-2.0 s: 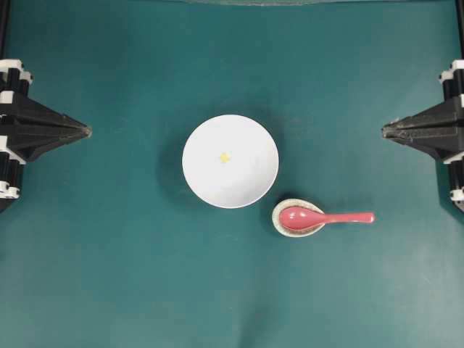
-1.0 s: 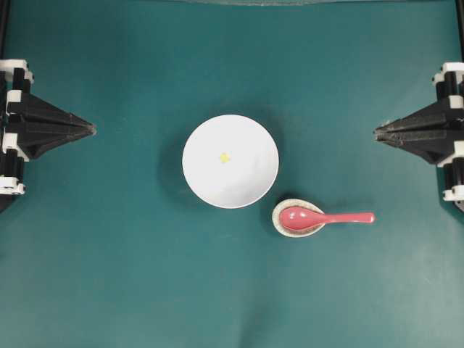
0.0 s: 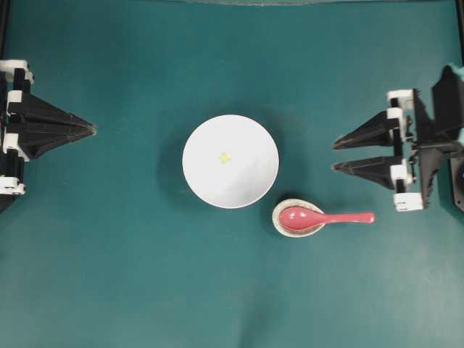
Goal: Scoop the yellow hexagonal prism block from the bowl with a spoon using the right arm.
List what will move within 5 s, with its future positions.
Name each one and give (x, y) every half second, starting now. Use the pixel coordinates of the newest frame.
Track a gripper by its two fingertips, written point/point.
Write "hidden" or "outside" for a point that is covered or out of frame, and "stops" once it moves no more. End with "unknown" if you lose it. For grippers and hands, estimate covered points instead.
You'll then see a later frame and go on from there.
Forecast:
red ceramic spoon: (326, 218) (326, 218) (326, 218) (326, 218) (326, 218) (326, 218) (321, 218) (315, 206) (297, 171) (277, 156) (271, 152)
robot's right gripper: (341, 176)/(339, 135) (328, 198)/(326, 160) (336, 225)/(334, 189) (333, 236)/(331, 200) (337, 234)/(335, 198) (338, 231)/(337, 200) (335, 230)/(333, 205) (330, 218)/(328, 191) (310, 175)/(312, 150) (287, 164)/(292, 140) (277, 160)/(283, 136)

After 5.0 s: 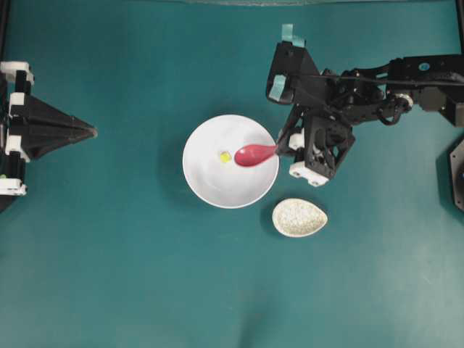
red ceramic spoon: (271, 152) (275, 145) (269, 155) (252, 159) (235, 158) (229, 152) (235, 148) (253, 149) (271, 155) (264, 160) (261, 161)
yellow hexagonal block: (225, 157) (225, 157) (224, 157) (218, 155) (214, 149) (228, 161) (233, 166) stops
robot's right gripper: (277, 160)/(282, 136) (279, 153)/(286, 131) (271, 163)/(278, 141) (255, 168)/(262, 146) (237, 165)/(244, 143) (234, 163)/(241, 141) (236, 152)/(243, 128) (261, 159)/(270, 138) (285, 168)/(300, 149) (274, 171)/(289, 152) (271, 171)/(287, 152)

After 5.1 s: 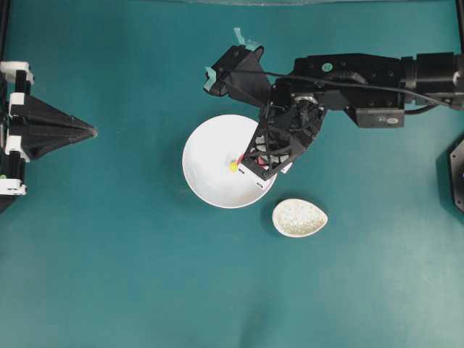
red ceramic spoon: (261, 161) (262, 162) (253, 161) (241, 160) (230, 159) (224, 159) (220, 158) (220, 159) (226, 158) (235, 148) (242, 140)
yellow hexagonal block: (233, 166) (233, 166) (224, 165) (212, 163) (202, 161) (197, 160) (195, 158) (194, 159) (199, 156) (203, 145) (211, 135)
robot's right gripper: (271, 170)/(287, 151) (271, 172)/(287, 153) (262, 173)/(277, 155) (247, 172)/(262, 154) (235, 172)/(250, 154) (229, 170)/(244, 152) (224, 169)/(239, 150) (221, 167)/(236, 149) (229, 167)/(243, 149) (239, 155)/(251, 137) (250, 149)/(260, 130)

